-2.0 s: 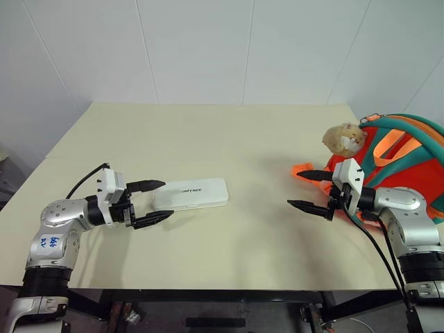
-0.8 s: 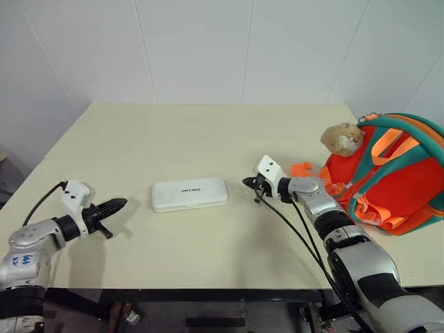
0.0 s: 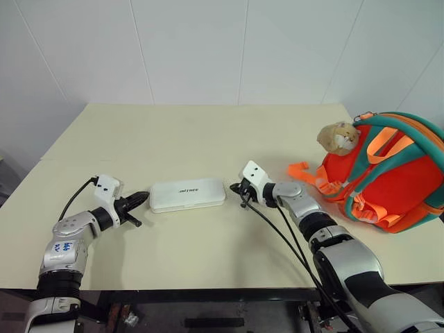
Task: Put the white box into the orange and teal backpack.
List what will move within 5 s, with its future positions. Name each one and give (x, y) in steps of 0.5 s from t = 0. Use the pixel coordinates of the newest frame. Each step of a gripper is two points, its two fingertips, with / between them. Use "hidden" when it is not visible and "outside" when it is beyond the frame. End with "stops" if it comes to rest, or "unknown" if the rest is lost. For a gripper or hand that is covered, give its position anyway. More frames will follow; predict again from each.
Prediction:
white box: (189, 195) (189, 195) (189, 195) (189, 195) (189, 195) (190, 197) (199, 201) (215, 205) (224, 207) stops
left gripper: (148, 192)/(149, 194) (159, 193)/(160, 196) (166, 196)/(167, 198) (148, 197)/(150, 199) (141, 195)/(142, 197) (150, 196)/(151, 198) (162, 198)/(162, 201) (177, 202)/(177, 205) (181, 205)/(183, 208) (157, 205)/(163, 210) (169, 204)/(173, 204)
right gripper: (230, 186)/(230, 188) (226, 195)/(225, 197) (229, 202)/(228, 204) (232, 199)/(231, 201) (226, 195)/(225, 197) (228, 198)/(227, 200) (237, 203)/(236, 205) (253, 208)/(252, 210) (267, 207)/(265, 211) (283, 189)/(274, 205) (275, 189)/(262, 199)

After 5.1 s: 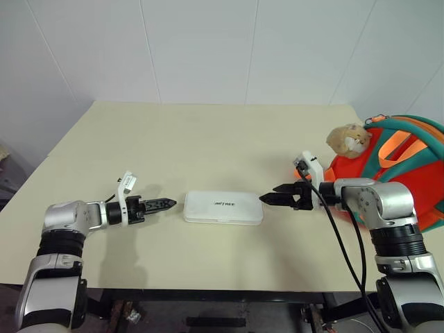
white box: (224, 207) (224, 207) (224, 207) (226, 204) (221, 205) (215, 196) (206, 183) (209, 177) (209, 178) (192, 176) (173, 175)
orange and teal backpack: (391, 174) (391, 174) (391, 174) (391, 174) (391, 174) (391, 174) (391, 174) (391, 174) (391, 174) (380, 171) (347, 169)
plush hamster zipper charm: (349, 141) (349, 141) (349, 141) (349, 141) (349, 141) (349, 141) (349, 141) (349, 141) (349, 141) (331, 136) (293, 137)
left gripper: (173, 203)/(177, 203) (183, 207)/(190, 202) (189, 207)/(197, 200) (197, 206)/(204, 199) (203, 205)/(207, 200) (195, 202)/(199, 198) (186, 194)/(189, 189) (188, 189)/(191, 185) (187, 190)/(190, 185) (172, 188)/(175, 184) (155, 186)/(157, 183)
right gripper: (273, 189)/(259, 198) (264, 201)/(253, 206) (258, 207)/(248, 210) (257, 207)/(248, 208) (254, 204)/(244, 207) (289, 191)/(272, 196) (333, 176)/(309, 183) (402, 186)/(367, 189) (386, 182)/(355, 178) (344, 168)/(326, 160) (293, 160)/(287, 156)

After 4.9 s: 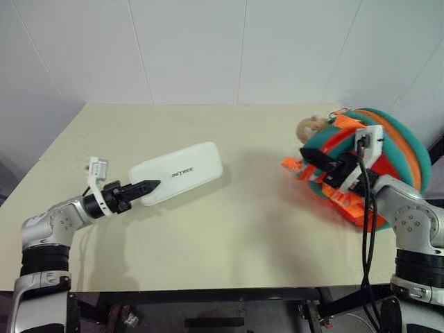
white box: (177, 173) (157, 179) (146, 190) (157, 160) (170, 150) (167, 162) (169, 182) (196, 181) (231, 177) (251, 182) hidden
orange and teal backpack: (366, 168) (269, 172) (267, 185) (267, 187) (267, 188) (267, 188) (267, 188) (268, 190) stops
plush hamster zipper charm: (314, 132) (209, 160) (222, 182) (223, 189) (222, 195) (219, 195) (218, 194) (219, 193) (212, 196) stops
left gripper: (158, 185)/(161, 182) (141, 191)/(143, 187) (130, 202)/(132, 198) (134, 178)/(136, 175) (144, 170)/(147, 168) (144, 177)/(147, 179) (146, 188)/(149, 195) (170, 180)/(174, 192) (206, 171)/(207, 187) (232, 176)/(232, 193) (246, 179)/(244, 198)
right gripper: (306, 154)/(300, 149) (239, 185)/(234, 183) (270, 207)/(266, 209) (269, 209)/(265, 211) (268, 210)/(264, 212) (267, 211)/(262, 213) (265, 211)/(260, 213) (265, 211)/(260, 213) (262, 212)/(257, 214) (258, 212)/(254, 214) (256, 212)/(252, 214)

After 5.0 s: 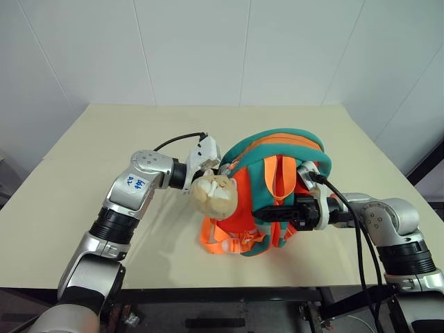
plush hamster zipper charm: (214, 196) (219, 202) (226, 201) (225, 200) (224, 200) (224, 199) (223, 198) (223, 198) (223, 197) (228, 197) (217, 191)
left gripper: (246, 179)/(244, 198) (222, 171)/(221, 198) (197, 165)/(198, 189) (205, 181)/(205, 184) (211, 183)/(211, 186) (209, 179)/(209, 182) (214, 180)/(214, 187) (196, 170)/(197, 186) (200, 177)/(201, 196) (219, 185)/(219, 210) (234, 194)/(237, 218)

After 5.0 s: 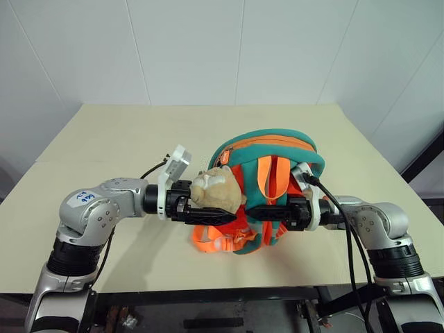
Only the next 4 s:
plush hamster zipper charm: (217, 191) (205, 185) (203, 183) (202, 180) (157, 175) (167, 207) (163, 207) (181, 215) (180, 212)
left gripper: (234, 194)/(237, 218) (223, 182)/(225, 199) (220, 180)/(222, 191) (217, 178)/(219, 184) (174, 174)/(176, 180) (180, 205)/(182, 214) (177, 205)/(179, 215) (145, 190)/(153, 218) (131, 182)/(142, 212)
right gripper: (250, 210)/(246, 212) (250, 210)/(246, 212) (250, 210)/(246, 212) (250, 210)/(246, 212) (247, 212)/(243, 214) (246, 212)/(241, 214) (253, 214)/(249, 216) (298, 198)/(290, 224) (337, 193)/(326, 221)

